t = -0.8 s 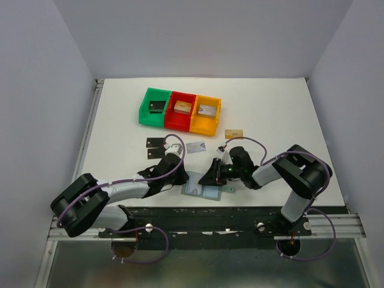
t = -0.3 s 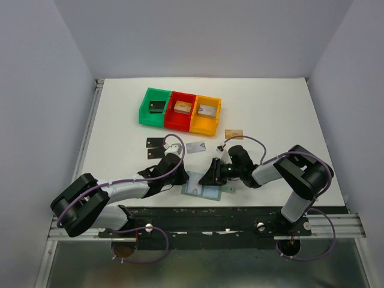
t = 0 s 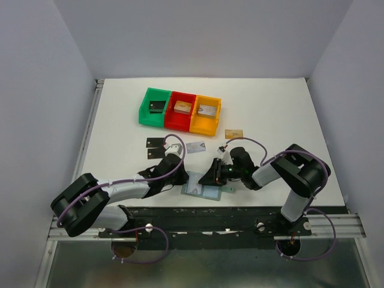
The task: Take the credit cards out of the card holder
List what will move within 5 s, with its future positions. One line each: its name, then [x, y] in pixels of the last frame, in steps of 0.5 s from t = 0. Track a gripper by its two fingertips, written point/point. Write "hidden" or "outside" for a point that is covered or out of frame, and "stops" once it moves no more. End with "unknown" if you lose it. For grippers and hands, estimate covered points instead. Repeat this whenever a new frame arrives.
silver credit card: [195, 184] [196, 183] [198, 182] [200, 181] [204, 182] [209, 182] [213, 182] [214, 186] [215, 191] [214, 196] [206, 176]
robot's left gripper: [189, 177]/[189, 177] [190, 177]/[190, 177] [191, 176]/[191, 176] [192, 175]/[192, 175] [192, 175]/[192, 175] [192, 175]/[192, 175] [192, 175]/[192, 175] [180, 165]/[197, 166] [199, 165]/[202, 180] [206, 177]/[206, 187] [210, 191]/[210, 191]
robot's right gripper: [199, 182]/[202, 183] [198, 180]/[201, 182] [197, 180]/[198, 181] [201, 179]/[202, 180] [204, 180]/[206, 181] [207, 180]/[208, 181] [216, 179]/[216, 179] [223, 165]/[223, 165] [219, 187]/[219, 187] [216, 193]/[216, 193] [215, 192]/[215, 189]

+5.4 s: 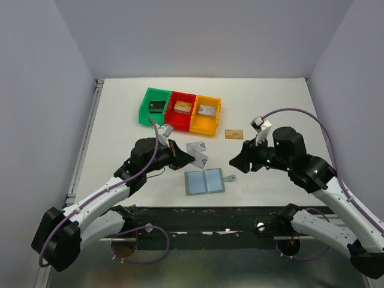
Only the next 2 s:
robot's left gripper: [195, 158]/[195, 158] [192, 153]/[192, 153] [194, 154]/[194, 153] [188, 159]/[196, 152] [159, 152]/[174, 142]
robot's right gripper: [229, 162]/[238, 157] [226, 168]/[234, 166] [224, 167]/[233, 164] [226, 166]/[234, 164] [233, 163]/[243, 161]

